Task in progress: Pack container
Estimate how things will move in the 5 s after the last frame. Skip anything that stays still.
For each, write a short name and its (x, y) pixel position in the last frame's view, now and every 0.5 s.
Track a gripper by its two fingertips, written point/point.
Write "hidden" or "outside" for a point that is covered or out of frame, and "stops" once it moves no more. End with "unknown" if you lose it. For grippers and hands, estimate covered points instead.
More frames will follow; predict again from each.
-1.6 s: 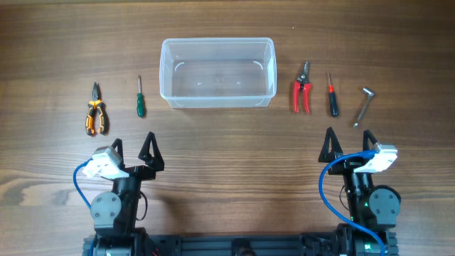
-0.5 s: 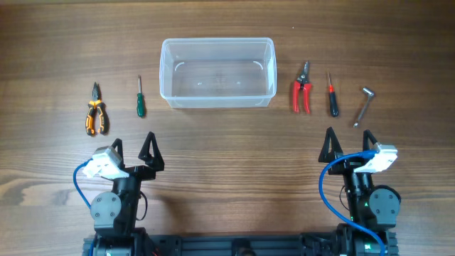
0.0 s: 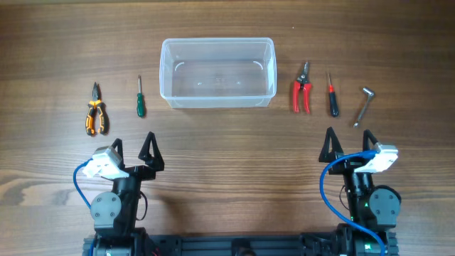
robot's right gripper: (331, 128)/(365, 130) (335, 117)/(367, 121) (336, 53)/(377, 56) (346, 56)/(385, 60) (371, 90)/(404, 104) (362, 99)/(391, 115) (345, 95)/(374, 109) (346, 95)/(376, 108) (347, 95)/(376, 109) (357, 94)/(385, 110) (357, 95)/(385, 110)

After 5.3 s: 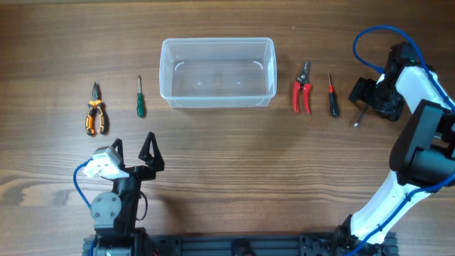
silver socket wrench: (364, 107) (364, 107) (364, 107) (364, 107) (364, 107) (364, 107) (364, 107) (365, 105) (367, 90) (344, 58) (278, 56)
robot's right gripper: (354, 101)/(382, 115) (356, 102)/(379, 113) (353, 101)/(372, 109) (350, 100)/(367, 107) (354, 101)/(367, 107) (358, 102)/(367, 107) (363, 104)/(365, 106) (364, 105)/(365, 105) (373, 90)/(373, 90) (344, 44)/(344, 44) (255, 51)/(256, 51)

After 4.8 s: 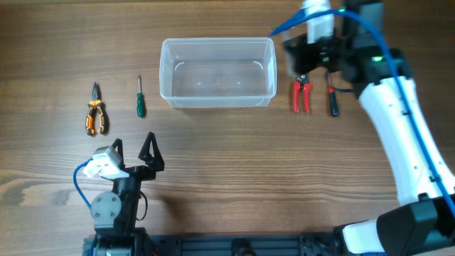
clear plastic container: (218, 73) (218, 73) (218, 73) (218, 73) (218, 73) (218, 75) (218, 77) (219, 82) stops
silver socket wrench: (289, 53) (256, 63) (232, 72) (233, 80) (233, 89) (233, 95) (233, 97) (232, 101) stops
robot's right gripper: (281, 45)/(281, 45) (231, 54)/(231, 54) (226, 71)/(226, 71) (226, 83)/(226, 82) (227, 85)/(227, 85) (230, 92)/(230, 92) (227, 97)/(231, 86) (221, 95)/(230, 74) (222, 62)/(237, 45) (308, 50)/(345, 48) (330, 77)/(366, 77)

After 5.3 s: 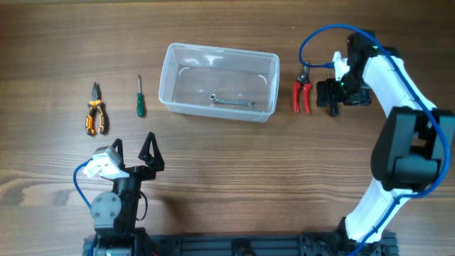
robot's right gripper: (319, 104)/(348, 103) (320, 103)/(347, 102) (320, 107)/(347, 105) (323, 107)/(344, 105) (331, 105)/(336, 104) (331, 105)/(336, 104) (331, 106)/(336, 106) (333, 76)/(338, 75) (338, 17)/(344, 16) outside outside

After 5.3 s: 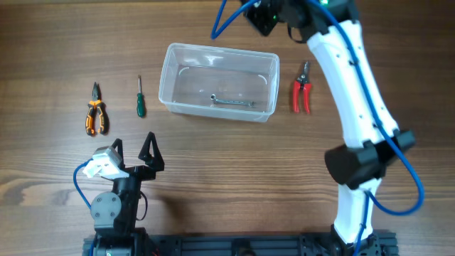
red and black screwdriver: hidden (232, 55) (226, 77) (224, 86) (223, 96) stops
robot's right gripper: (243, 11)/(247, 6) (239, 64)/(241, 59) (233, 84)/(234, 79) (232, 92)/(235, 76) (223, 70)/(233, 54) (292, 36)/(312, 31) (315, 72)/(338, 75) (304, 93)/(323, 96) (304, 91)/(323, 94) (299, 96)/(316, 98) (295, 98)/(309, 99)

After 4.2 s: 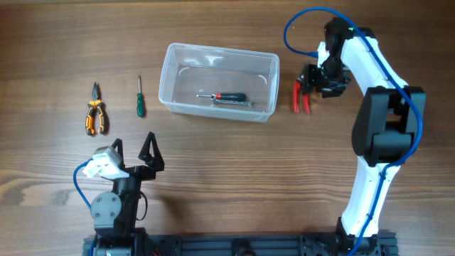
silver socket wrench: (232, 101) (232, 101) (232, 101) (232, 101) (232, 101) (232, 101) (232, 101) (232, 99) (231, 91) stops
red and black screwdriver: (223, 96) (223, 96) (223, 96) (223, 96) (223, 96) (223, 96) (223, 96) (223, 92) (223, 72) stops
red-handled snips: (302, 88) (299, 88) (298, 88) (299, 88) (300, 83) (309, 49) (295, 24) (238, 48) (214, 100) stops
robot's right gripper: (304, 93)/(322, 96) (293, 96)/(309, 97) (298, 98)/(308, 99) (303, 99)/(304, 99) (303, 95)/(304, 95) (314, 55)/(316, 55) (302, 30)/(304, 29) (245, 53)/(248, 46) (238, 64)/(242, 54) (250, 42)/(257, 36) (352, 32)/(390, 35)

